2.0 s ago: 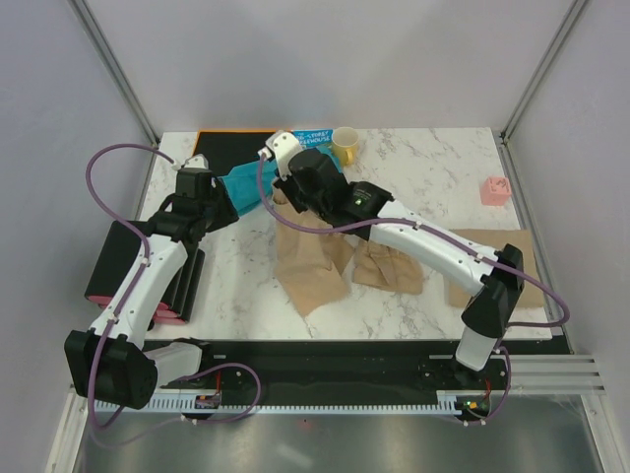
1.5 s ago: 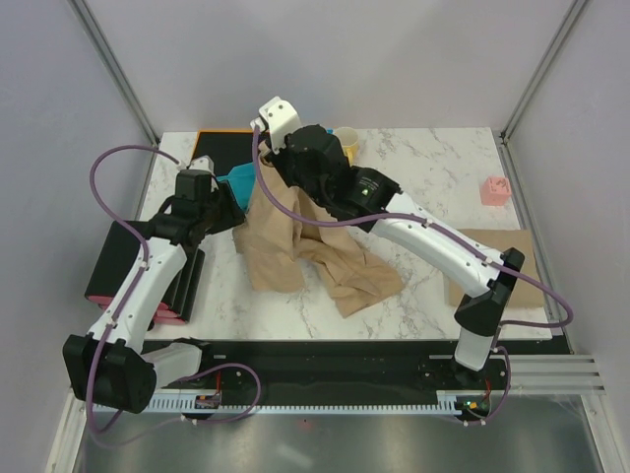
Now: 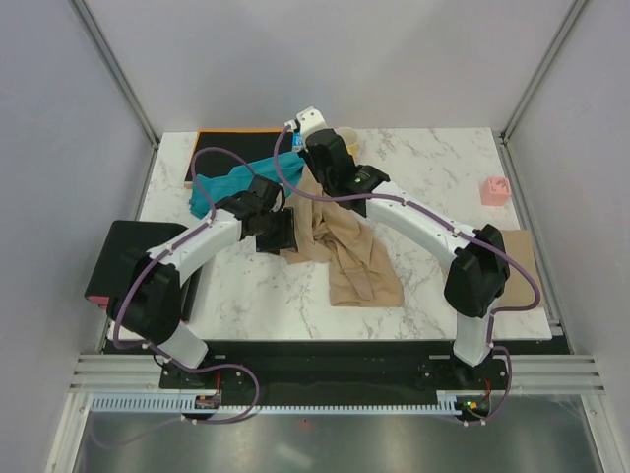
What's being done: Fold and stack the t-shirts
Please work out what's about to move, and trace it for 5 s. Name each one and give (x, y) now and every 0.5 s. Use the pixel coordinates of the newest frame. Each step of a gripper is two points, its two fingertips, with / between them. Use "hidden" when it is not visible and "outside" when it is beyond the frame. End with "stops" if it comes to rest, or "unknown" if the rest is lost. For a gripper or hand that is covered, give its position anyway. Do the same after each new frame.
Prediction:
loose tan t-shirt: (342, 243) (345, 245) (348, 248) (351, 250) (354, 253) (354, 253) (354, 253) (354, 253) (354, 252) (358, 238) (367, 226)
robot's left gripper: (281, 252)/(297, 250) (284, 260)/(298, 259) (276, 247)/(291, 245) (263, 234)/(279, 232) (256, 232)/(273, 229) (251, 232)/(268, 229) (247, 234)/(264, 230) (244, 235)/(261, 232) (241, 234)/(258, 230) (236, 233)/(253, 229) (247, 238)/(264, 234)
robot's right gripper: (322, 155)/(322, 155) (330, 151)/(330, 151) (380, 177)/(380, 177) (410, 204)/(420, 202) (334, 181)/(343, 177) (303, 242)/(310, 233) (295, 240)/(304, 228) (300, 241)/(305, 234) (307, 236)/(307, 236) (340, 157)/(340, 157) (384, 105)/(384, 105)

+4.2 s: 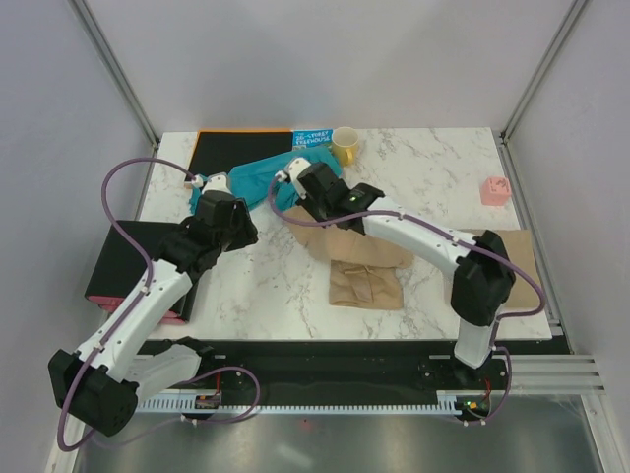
loose tan t-shirt: (354, 250) (361, 226) (372, 227) (383, 228) stops
robot's left gripper: (239, 234)/(255, 229) (243, 236)/(259, 232) (250, 240)/(267, 236) (285, 263)/(302, 264) (320, 281)/(336, 286) (341, 288)/(357, 294) (342, 293)/(357, 299) (345, 297)/(357, 302) (352, 299)/(352, 299) (348, 298)/(356, 301) (355, 301)/(358, 302)
robot's right gripper: (322, 210)/(322, 210) (357, 119)/(357, 119) (399, 98)/(399, 98) (410, 94)/(410, 94) (400, 102)/(400, 102) stops

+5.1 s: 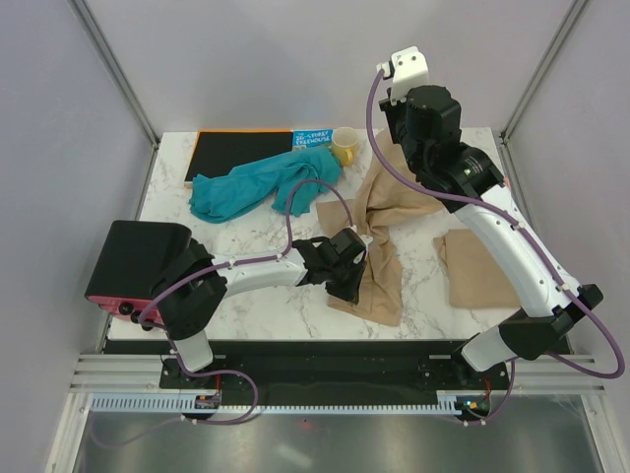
loose tan t-shirt: (380, 229) (380, 229) (370, 227) (345, 213) (319, 198) (310, 199) (315, 210) (315, 175) (319, 159) (333, 213) (342, 241)
robot's left gripper: (357, 302)/(357, 302) (349, 293)/(349, 293) (285, 236)/(285, 236) (199, 170)/(199, 170) (148, 169)/(148, 169) (119, 170)/(119, 170) (162, 145)/(162, 145) (196, 95)/(196, 95) (114, 126)/(114, 126) (115, 149)/(115, 149) (201, 144)/(201, 144)
robot's right gripper: (402, 104)/(402, 104) (402, 105)/(402, 105) (410, 106)/(410, 106) (450, 94)/(450, 94) (477, 87)/(477, 87) (480, 83)/(480, 83) (444, 67)/(444, 67) (410, 50)/(410, 50) (509, 38)/(509, 38) (530, 57)/(530, 57) (438, 76)/(438, 76)

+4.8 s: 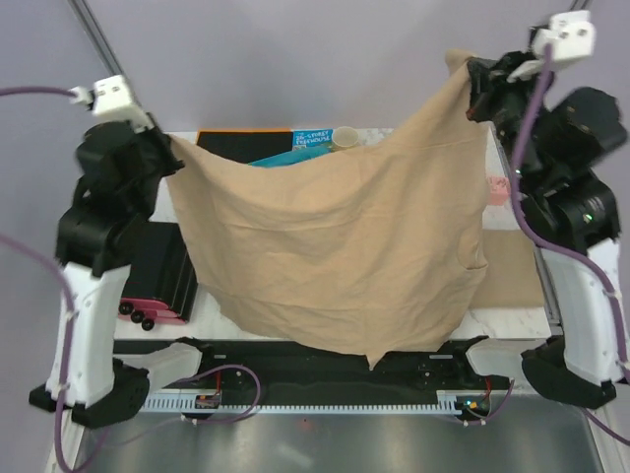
loose tan t-shirt: (345, 238) (335, 248) (334, 251) (332, 257) (326, 249) (321, 233) (318, 222) (321, 227) (325, 212) (328, 212) (337, 240)
robot's left gripper: (169, 136)/(169, 136) (220, 176)/(220, 176) (230, 184)/(230, 184) (236, 189)/(236, 189) (231, 185)/(231, 185) (165, 162)/(165, 162) (114, 182)/(114, 182) (110, 184)/(110, 184) (199, 169)/(199, 169) (121, 196)/(121, 196) (161, 156)/(161, 156)
robot's right gripper: (472, 57)/(472, 57) (425, 127)/(425, 127) (423, 132)/(423, 132) (414, 159)/(414, 159) (418, 160)/(418, 160) (467, 117)/(467, 117) (509, 127)/(509, 127) (516, 126)/(516, 126) (447, 119)/(447, 119) (531, 121)/(531, 121) (506, 89)/(506, 89)

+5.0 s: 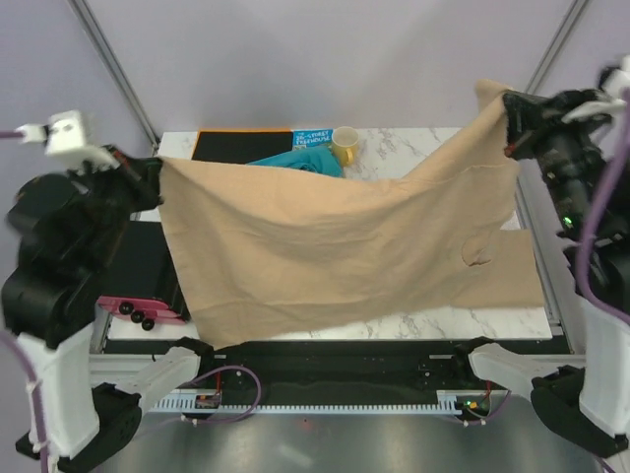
loose tan t-shirt: (338, 239) (332, 257) (328, 268) (327, 270) (325, 269) stops
robot's left gripper: (161, 156)/(161, 156) (222, 194)/(222, 194) (227, 199)/(227, 199) (230, 195)/(230, 195) (225, 187)/(225, 187) (224, 176)/(224, 176) (219, 182)/(221, 181) (209, 180)/(221, 178) (238, 192)/(238, 192) (244, 199)/(252, 198) (258, 163)/(275, 160)
robot's right gripper: (506, 89)/(506, 89) (421, 149)/(421, 149) (416, 165)/(416, 165) (407, 173)/(407, 173) (404, 163)/(404, 163) (400, 160)/(400, 160) (397, 162)/(402, 161) (403, 152)/(414, 151) (394, 168)/(403, 167) (376, 188)/(385, 187) (375, 198)/(384, 197)

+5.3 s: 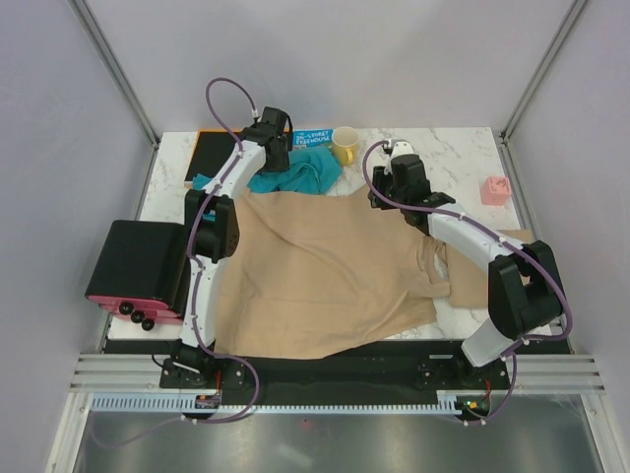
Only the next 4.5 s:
teal t-shirt: (266, 183) (266, 181) (266, 176) (246, 151) (223, 153) (216, 162) (219, 170) stops
robot's left gripper: (263, 173)/(281, 171) (274, 175)/(274, 175) (262, 158)/(262, 158) (231, 101)/(231, 101) (195, 82)/(195, 82) (203, 130)/(220, 124) (231, 142)/(231, 142) (248, 170)/(248, 170) (248, 159)/(248, 159) (213, 158)/(213, 158)
robot's right gripper: (370, 195)/(379, 194) (366, 198)/(375, 197) (362, 206)/(370, 205) (359, 208)/(367, 208) (358, 213)/(364, 212) (357, 214)/(364, 213) (356, 217)/(363, 216) (352, 221)/(359, 220) stops

